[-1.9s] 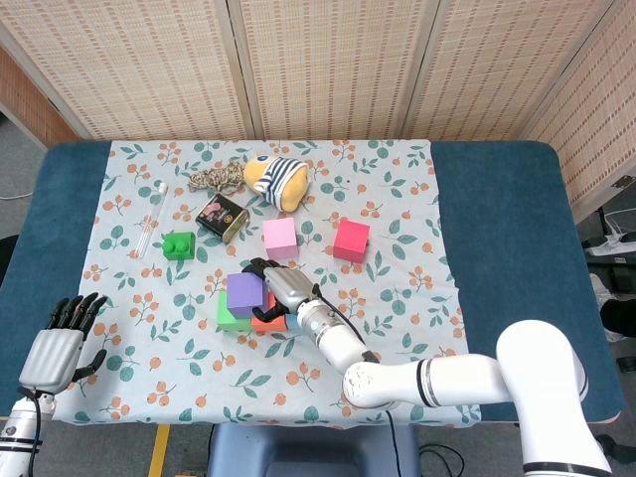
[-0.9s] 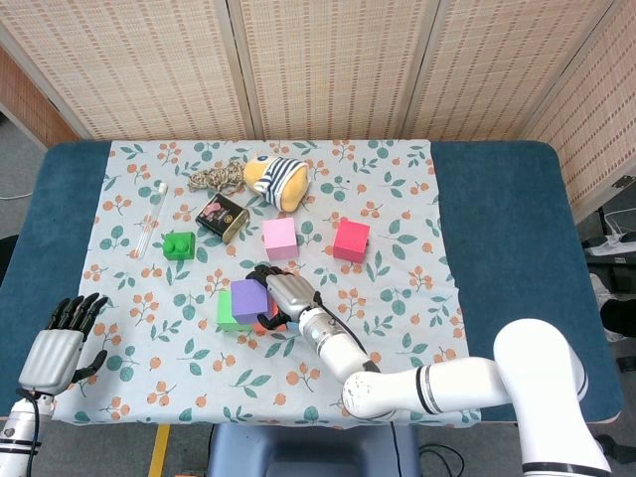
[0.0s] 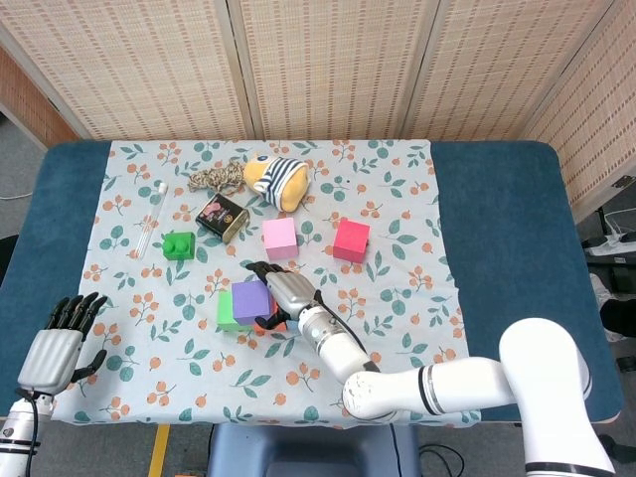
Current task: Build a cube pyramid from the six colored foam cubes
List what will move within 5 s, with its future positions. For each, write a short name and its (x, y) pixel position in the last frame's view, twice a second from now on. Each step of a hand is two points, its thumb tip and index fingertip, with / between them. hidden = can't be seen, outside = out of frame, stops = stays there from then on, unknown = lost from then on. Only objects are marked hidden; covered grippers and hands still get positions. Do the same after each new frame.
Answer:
red foam cube: (351, 241) (351, 241) (351, 241) (351, 241) (350, 241) (347, 240) (334, 249) (313, 277) (294, 298) (286, 300) (284, 301)
right robot hand: (256, 319)/(245, 266) (296, 282)/(289, 222) (327, 265)/(324, 208) (345, 256)/(347, 207) (346, 254)/(351, 215) (344, 254)/(348, 219) (333, 263)/(333, 226) (315, 294)/(306, 253) (296, 314)/(285, 274) (288, 317)/(278, 276) (285, 318)/(273, 270)

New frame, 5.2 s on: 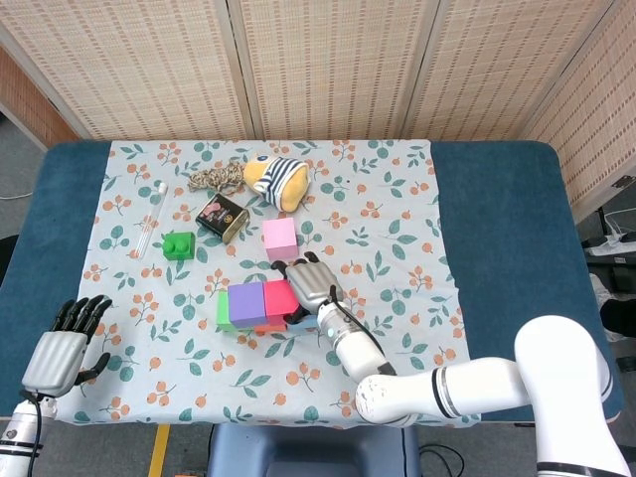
pink foam cube: (280, 238) (280, 238) (280, 238) (280, 238) (280, 238) (280, 238) (280, 238) (279, 240) (262, 234) (246, 246) (255, 269)
left robot hand: (108, 354)/(111, 300) (107, 353)/(110, 299) (107, 353)/(109, 299) (104, 352)/(106, 298) (102, 349)/(103, 296) (100, 345)/(100, 292) (94, 340)/(92, 287) (93, 340)/(90, 287) (90, 342)/(87, 289) (87, 344)/(84, 289) (86, 345)/(82, 290)
right robot hand: (284, 318)/(271, 266) (286, 309)/(270, 260) (287, 316)/(271, 263) (292, 307)/(278, 249) (305, 268)/(296, 207) (300, 254)/(293, 197) (285, 262)/(277, 212) (280, 257)/(276, 217) (263, 251)/(257, 211) (248, 265)/(237, 220) (258, 288)/(246, 242)

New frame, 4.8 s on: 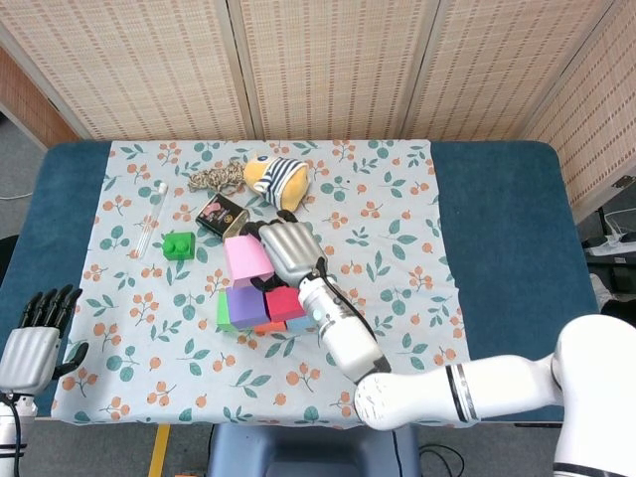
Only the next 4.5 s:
pink foam cube: (249, 260) (262, 281) (266, 295) (260, 296) (259, 293) (258, 291) (258, 291) (263, 291) stops
right robot hand: (251, 280)/(240, 234) (267, 300)/(255, 254) (271, 314)/(259, 269) (264, 315)/(252, 270) (263, 311)/(250, 266) (261, 309)/(247, 256) (263, 308)/(246, 252) (265, 310)/(246, 255) (274, 312)/(253, 249) (321, 296)/(297, 232)

